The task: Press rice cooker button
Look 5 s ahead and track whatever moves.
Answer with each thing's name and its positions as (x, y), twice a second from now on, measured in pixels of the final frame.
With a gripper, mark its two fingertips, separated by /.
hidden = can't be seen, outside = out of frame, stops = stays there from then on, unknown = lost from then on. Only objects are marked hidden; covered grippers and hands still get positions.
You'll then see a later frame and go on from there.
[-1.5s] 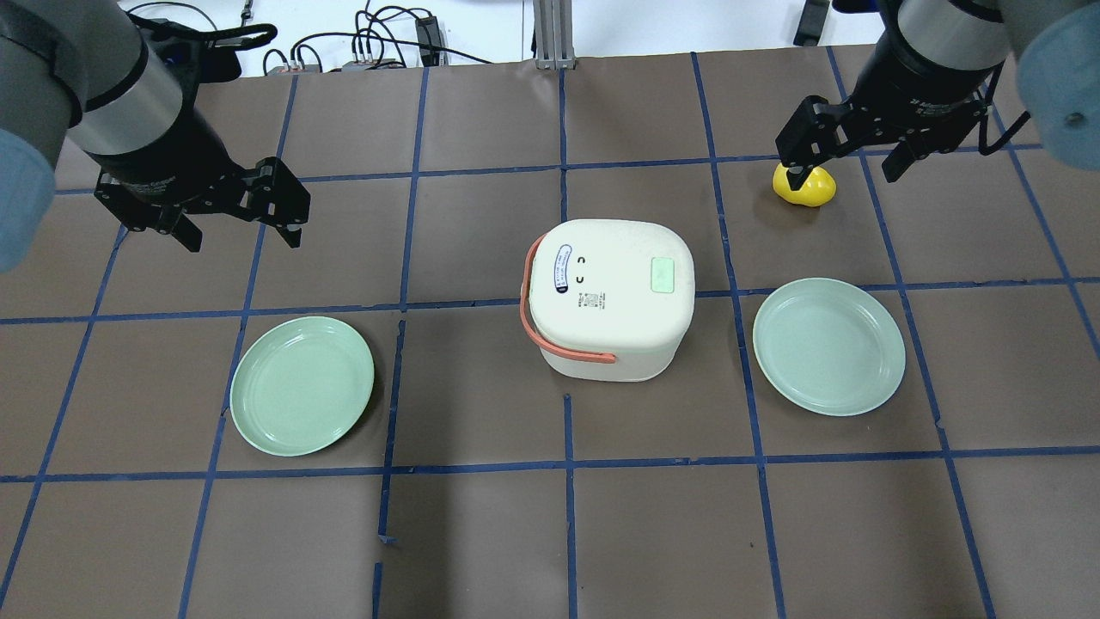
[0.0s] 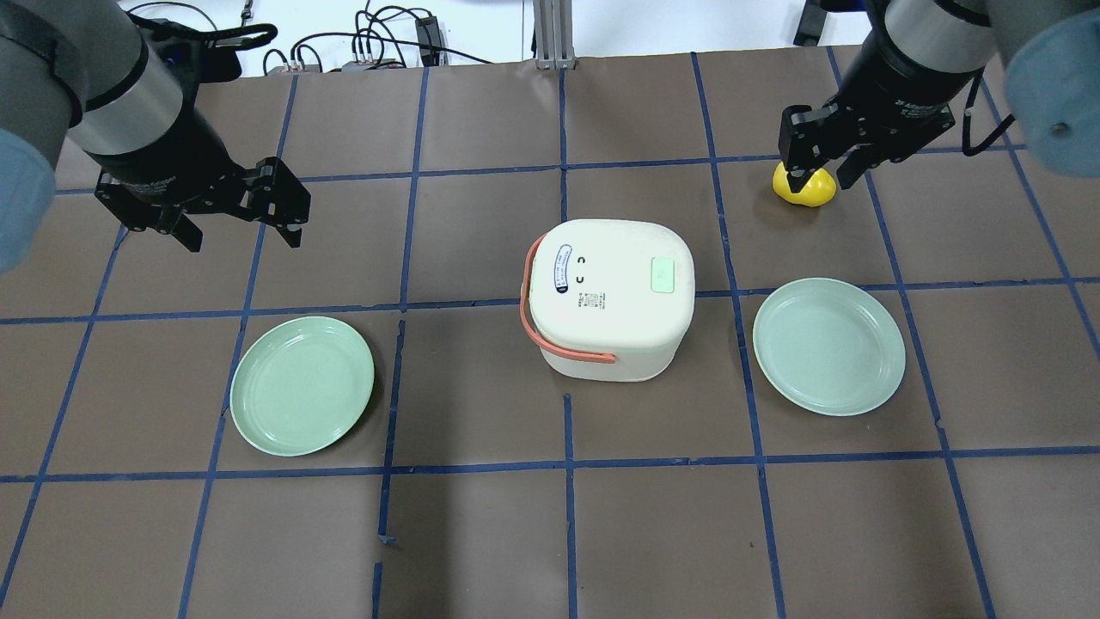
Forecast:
robot's right gripper: (788, 183)/(848, 179) (743, 190)/(744, 190) (711, 239)/(712, 239) (701, 272)/(702, 272) (687, 269)/(687, 269) (676, 265)/(677, 265) (672, 270)/(672, 270) (670, 269)/(670, 269) (664, 269)/(665, 269) stops

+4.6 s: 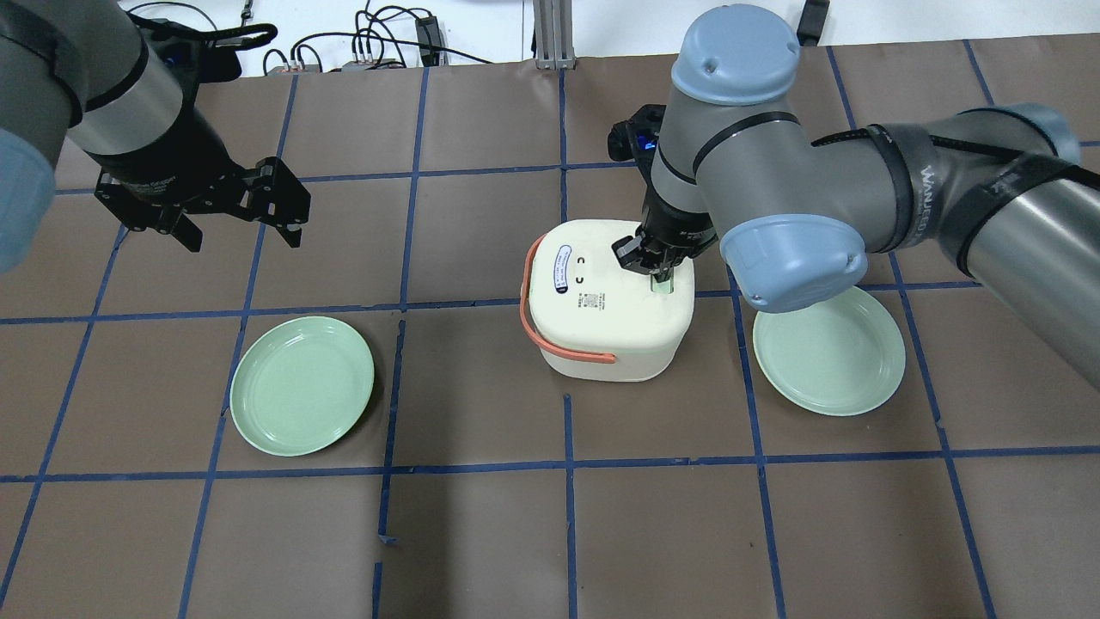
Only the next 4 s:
robot's right gripper: (660, 274)/(660, 274) (658, 271)/(659, 271) (664, 251)/(670, 249) (691, 217)/(753, 202) (755, 181)/(839, 173) (768, 181)/(854, 173) (770, 169)/(857, 160) (768, 173)/(855, 164) (765, 184)/(852, 175)

